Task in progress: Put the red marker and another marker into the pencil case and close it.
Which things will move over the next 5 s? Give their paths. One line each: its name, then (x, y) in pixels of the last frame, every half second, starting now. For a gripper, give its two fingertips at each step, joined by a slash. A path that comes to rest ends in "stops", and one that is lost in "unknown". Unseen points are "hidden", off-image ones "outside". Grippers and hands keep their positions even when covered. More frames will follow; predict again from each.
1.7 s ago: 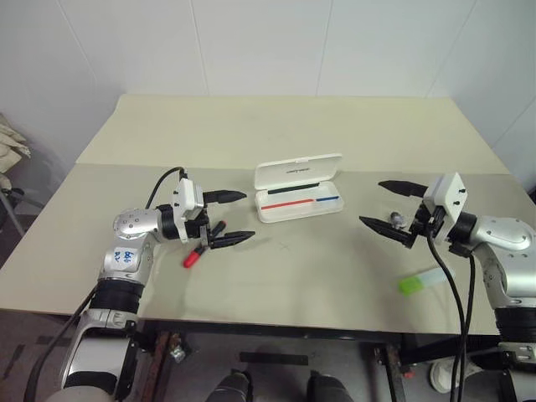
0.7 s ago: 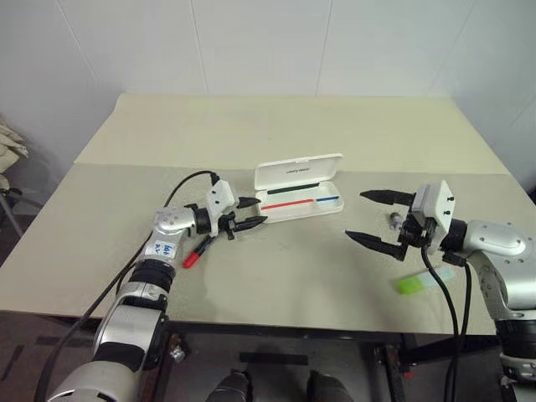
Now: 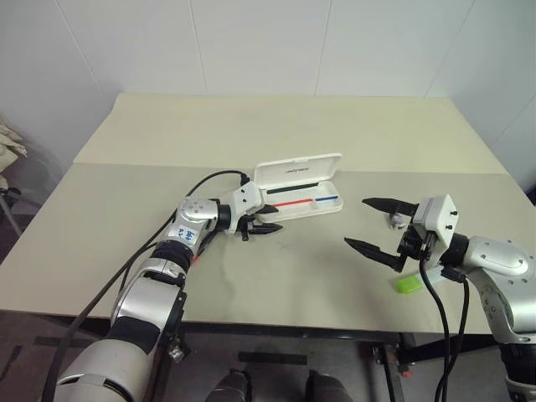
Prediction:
white pencil case: (299, 188) (300, 191) (302, 193) (305, 203) (314, 215) (323, 227) (321, 226) (320, 226) (322, 227) stops
red and black marker: (204, 245) hidden hidden hidden hidden hidden hidden (203, 244) (204, 242) (204, 240) (237, 239)
left gripper: (279, 210)/(283, 227) (279, 217)/(283, 229) (280, 223)/(283, 232) (281, 236)/(282, 241) (289, 248)/(291, 255) (298, 260)/(299, 268) (286, 238)/(291, 265) (249, 217)/(258, 249) (227, 226)/(235, 245) (206, 235)/(212, 241) (238, 235)/(243, 243)
right gripper: (362, 201)/(344, 239) (367, 198)/(350, 237) (373, 194)/(356, 235) (377, 193)/(360, 234) (374, 197)/(358, 237) (371, 202)/(355, 241) (364, 208)/(353, 249) (359, 214)/(352, 256) (357, 210)/(350, 253) (354, 205)/(348, 250) (364, 209)/(355, 251)

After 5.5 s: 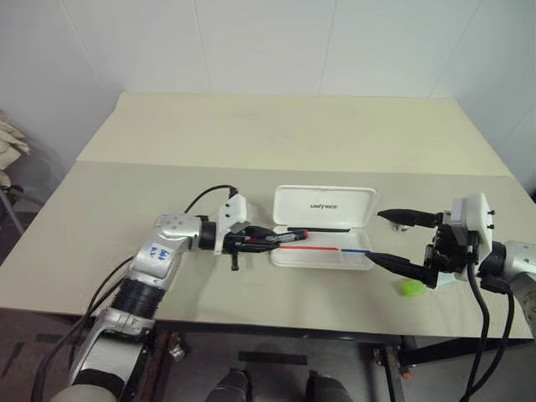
white pencil case: (324, 227) (324, 227) (324, 227) (321, 226) (317, 225) (317, 225) (312, 224) (304, 223) stops
red and black marker: (277, 239) (311, 237) (319, 240) (314, 241) (310, 240) (310, 240) (305, 239) (297, 238) stops
green-capped highlighter: (430, 282) (430, 282) (430, 282) (427, 281) (422, 277) (421, 276) (416, 272) (402, 256) (369, 244) (315, 247) (294, 247)
small gray figurine: (400, 223) (400, 223) (400, 223) (397, 221) (392, 218) (392, 218) (387, 215) (379, 212) (379, 212) hidden hidden
left gripper: (277, 234)/(280, 245) (312, 232)/(315, 243) (328, 226)/(332, 249) (311, 225)/(314, 262) (262, 241)/(262, 280) (237, 250)/(238, 292) (235, 249)/(237, 291) (236, 244)/(238, 286) (236, 240)/(237, 280) stops
right gripper: (377, 214)/(364, 254) (384, 218)/(368, 257) (389, 220)/(370, 258) (396, 225)/(383, 263) (407, 240)/(408, 278) (414, 254)/(422, 286) (415, 257)/(420, 280) (403, 248)/(404, 265) (367, 237)/(370, 255) (317, 240)/(319, 257) (295, 239)/(298, 255)

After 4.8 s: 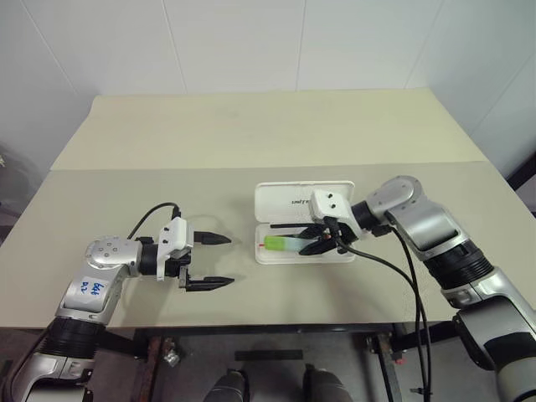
green-capped highlighter: (295, 245) (292, 250) (286, 253) (287, 253) (290, 253) (290, 253) (290, 253) (288, 253) stops
small gray figurine: hidden hidden hidden hidden (382, 213) (382, 213) (382, 213) (380, 219) (376, 229) (360, 243) (338, 249)
left gripper: (232, 241)/(234, 280) (232, 240)/(235, 279) (232, 240)/(236, 279) (235, 238)/(239, 277) (245, 233)/(247, 272) (253, 229)/(255, 268) (257, 226)/(259, 265) (256, 225)/(257, 264) (253, 225)/(255, 264) (251, 226)/(253, 266) (250, 231)/(253, 271)
right gripper: (296, 237)/(298, 254) (293, 241)/(296, 258) (285, 238)/(288, 259) (291, 221)/(292, 254) (353, 223)/(343, 251) (398, 212)/(371, 225) (394, 210)/(368, 213) (383, 216)/(363, 220) (373, 224)/(364, 232) (354, 238)/(352, 248) (332, 243)/(331, 255)

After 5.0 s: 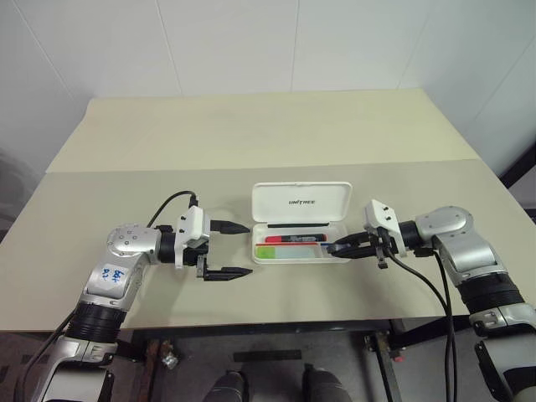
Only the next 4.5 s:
white pencil case: (301, 223) (301, 223) (301, 223) (301, 223) (304, 223) (307, 224) (307, 233) (310, 242) stops
left gripper: (250, 231)/(253, 271) (250, 230)/(254, 270) (240, 216)/(246, 254) (229, 219)/(231, 233) (219, 178)/(220, 180) (255, 176)/(256, 179) (280, 190)/(281, 193) (282, 231)/(283, 234) (289, 222)/(290, 225) (279, 202)/(281, 208)
right gripper: (332, 243)/(331, 255) (327, 232)/(329, 263) (347, 217)/(345, 255) (373, 199)/(364, 236) (372, 193)/(363, 229) (371, 192)/(360, 228) (369, 193)/(358, 230) stops

